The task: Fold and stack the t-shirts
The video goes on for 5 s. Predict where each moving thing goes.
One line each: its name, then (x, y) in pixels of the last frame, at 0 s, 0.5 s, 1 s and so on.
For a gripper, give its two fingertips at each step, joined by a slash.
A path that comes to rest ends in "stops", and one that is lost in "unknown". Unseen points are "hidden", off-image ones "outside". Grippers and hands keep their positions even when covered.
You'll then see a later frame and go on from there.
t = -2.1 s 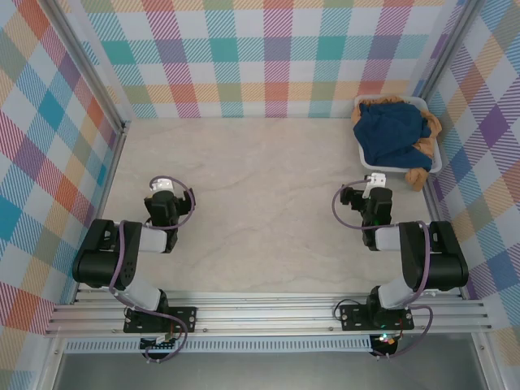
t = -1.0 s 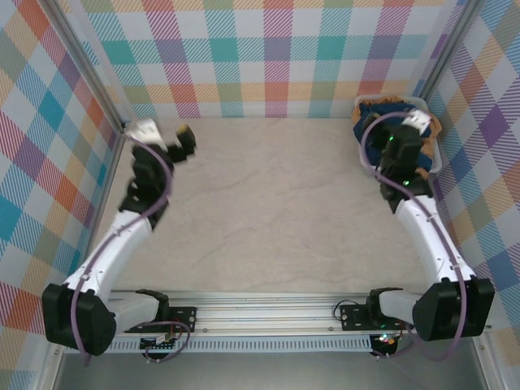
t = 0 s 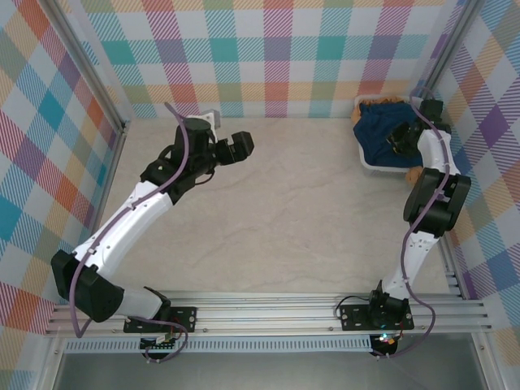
navy blue t-shirt: (392, 135) (390, 114) (279, 149) (253, 221) (253, 221) (246, 219) (257, 190) (255, 189) stops
robot's left gripper: (222, 146)/(248, 140) (219, 146)/(242, 140) (181, 150)/(209, 141) (190, 192)/(210, 183) (202, 230)/(221, 217) (205, 224)/(205, 224) (183, 178)/(183, 178) (166, 188)/(173, 183) (207, 219)/(218, 211) (222, 215)/(235, 212) (222, 216)/(222, 216)
robot's right gripper: (389, 141)/(393, 145) (385, 90)/(386, 91) (279, 85)/(279, 85) (257, 193)/(270, 200) (274, 242)/(290, 246) (284, 245)/(284, 245) (324, 180)/(324, 180) (324, 181)/(336, 186) (316, 217)/(327, 222) stops

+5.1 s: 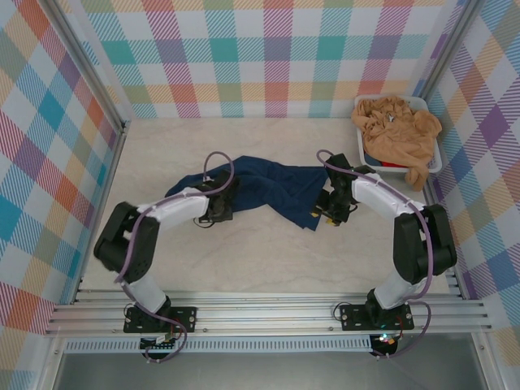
navy blue t-shirt: (252, 188) (252, 190) (252, 190) (253, 189) (247, 172) (237, 149) (237, 157) (230, 102) (233, 103) (245, 176) (248, 177)
robot's left gripper: (217, 215)/(217, 215) (186, 212)/(186, 212) (184, 213)/(185, 213) (181, 201)/(182, 201) (167, 136)/(167, 136) (121, 82)/(121, 82) (128, 38)/(128, 38) (119, 3)/(119, 2) (157, 120)/(158, 120) (200, 243)/(200, 243) (174, 243)/(174, 243)
robot's right gripper: (315, 215)/(326, 221) (312, 227)/(319, 234) (314, 230)/(316, 232) (318, 213)/(318, 213) (323, 140)/(323, 140) (371, 87)/(371, 87) (351, 61)/(351, 61) (354, 27)/(354, 27) (351, 112)/(351, 112) (341, 211)/(341, 211) (338, 219)/(338, 219)

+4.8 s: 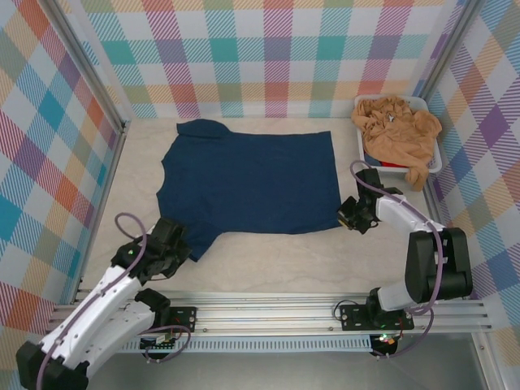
navy blue t-shirt: (247, 185) (249, 165) (250, 144) (252, 124) (253, 116) (269, 175) (275, 205) (275, 206) (275, 206) (248, 205) (241, 207)
robot's left gripper: (182, 254)/(182, 253) (163, 126)/(163, 126) (117, 11)/(118, 11) (146, 21)/(146, 21) (146, 20)/(146, 20) (210, 258)/(210, 258) (202, 239)/(216, 232) (220, 166)/(222, 164) (208, 170)/(208, 170) (159, 192)/(159, 191) (160, 172)/(163, 169)
robot's right gripper: (342, 222)/(342, 222) (345, 137)/(345, 137) (371, 73)/(371, 73) (361, 53)/(361, 53) (399, 54)/(399, 54) (359, 228)/(359, 228) (364, 245)/(364, 245) (364, 221)/(371, 227) (339, 200)/(345, 204) (311, 189)/(318, 194) (309, 190)/(316, 194)

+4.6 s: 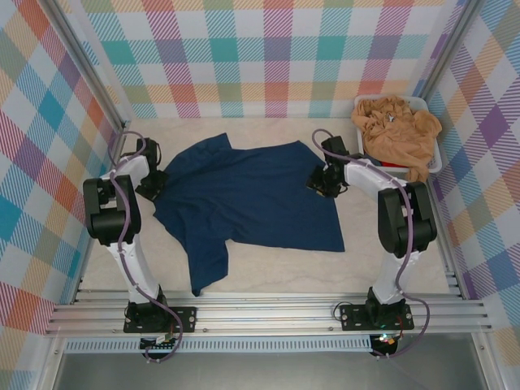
navy blue t-shirt: (243, 205) (240, 207) (237, 210) (234, 213) (232, 214) stops
robot's left gripper: (157, 194)/(157, 194) (172, 154)/(175, 151) (196, 167)/(198, 165) (173, 182)/(175, 181) (189, 163)/(191, 161) (207, 165)/(209, 163) (202, 172)/(204, 170) (199, 176)/(202, 174) stops
robot's right gripper: (309, 187)/(317, 191) (310, 189)/(316, 192) (313, 194)/(317, 197) (296, 222)/(303, 225) (303, 167)/(310, 172) (297, 176)/(297, 176) (281, 180)/(281, 180) (298, 172)/(305, 174) (294, 173)/(299, 174) (296, 175)/(296, 175) (267, 189)/(267, 189)

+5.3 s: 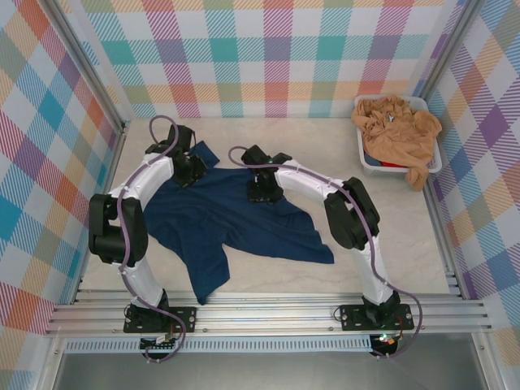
navy blue t-shirt: (228, 217) (228, 217) (228, 217) (228, 217) (228, 217) (232, 215) (238, 209) (240, 208) (242, 206) (240, 203) (245, 201)
robot's left gripper: (197, 178)/(199, 176) (194, 180)/(197, 178) (195, 180)/(197, 179) (197, 180)/(200, 178) (215, 183)/(218, 180) (218, 182)/(221, 179) (211, 166)/(215, 162) (198, 144)/(200, 142) (197, 140)/(197, 140) (183, 125)/(186, 117) (189, 160)/(192, 155)
robot's right gripper: (255, 199)/(265, 199) (269, 175)/(277, 177) (262, 187)/(271, 189) (264, 189)/(269, 190) (267, 190)/(267, 190) (293, 164)/(293, 164) (321, 150)/(321, 150) (314, 149)/(323, 153) (297, 170)/(306, 175) (290, 168)/(298, 173) (309, 155)/(316, 160)

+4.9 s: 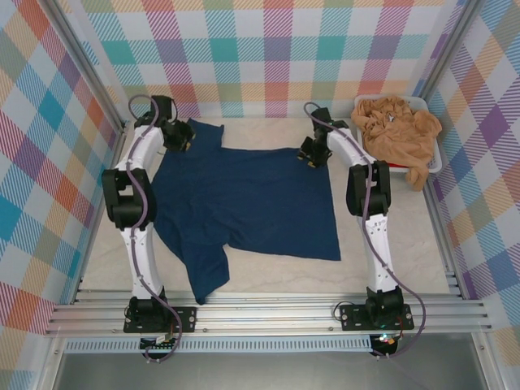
navy blue t-shirt: (241, 202) (259, 197) (259, 197) (259, 197) (259, 197) (259, 198) (259, 198) (258, 188) (258, 180) stops
robot's left gripper: (188, 144)/(191, 138) (190, 188)/(193, 184) (187, 220)/(194, 214) (187, 242)/(192, 237) (182, 235)/(182, 235) (170, 243)/(174, 241) (185, 227)/(190, 222) (186, 208)/(191, 204) (194, 188)/(204, 183) (232, 235)/(241, 235) (240, 238)/(240, 238)
robot's right gripper: (302, 159)/(310, 163) (320, 147)/(329, 153) (318, 176)/(327, 182) (324, 197)/(333, 203) (327, 204)/(337, 209) (327, 204)/(337, 209) (317, 196)/(328, 201) (315, 194)/(326, 198) (320, 184)/(333, 189) (318, 197)/(329, 205) (319, 200)/(330, 208)

